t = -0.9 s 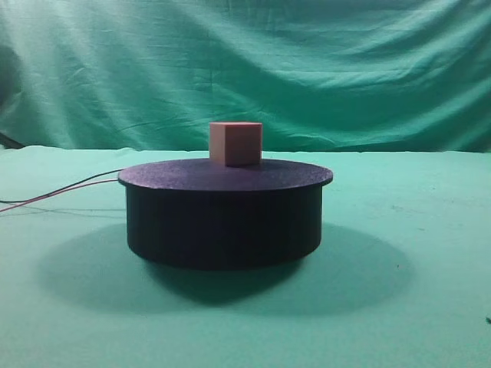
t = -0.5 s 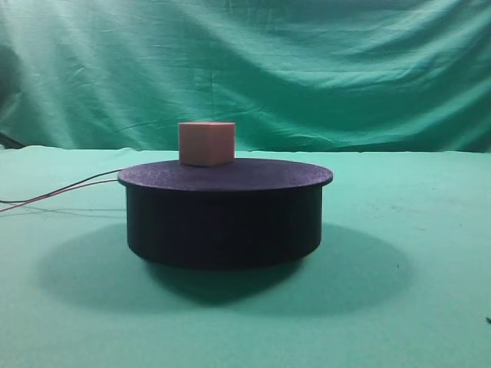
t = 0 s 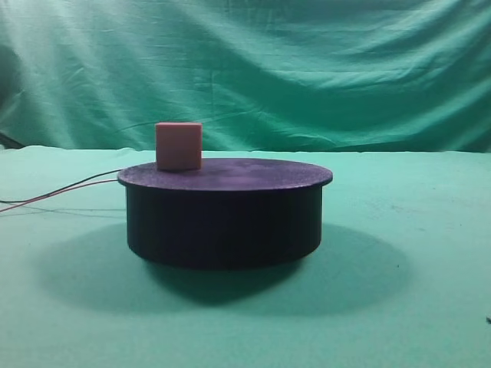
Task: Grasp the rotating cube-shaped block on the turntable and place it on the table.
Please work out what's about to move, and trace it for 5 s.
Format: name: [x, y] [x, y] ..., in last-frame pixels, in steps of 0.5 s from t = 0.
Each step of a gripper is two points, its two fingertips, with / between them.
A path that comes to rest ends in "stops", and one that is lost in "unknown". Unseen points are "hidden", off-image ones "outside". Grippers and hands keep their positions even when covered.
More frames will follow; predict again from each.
red cube block: [179, 146] [169, 150] [199, 152] [233, 154] [270, 152] [286, 139] [295, 59] [470, 143] [483, 215] stops
black robot gripper: outside outside outside outside [331, 74]/[370, 89] [248, 109]/[333, 131] [273, 70]/[318, 81] [452, 157]/[484, 162] [437, 192]/[489, 201] outside outside

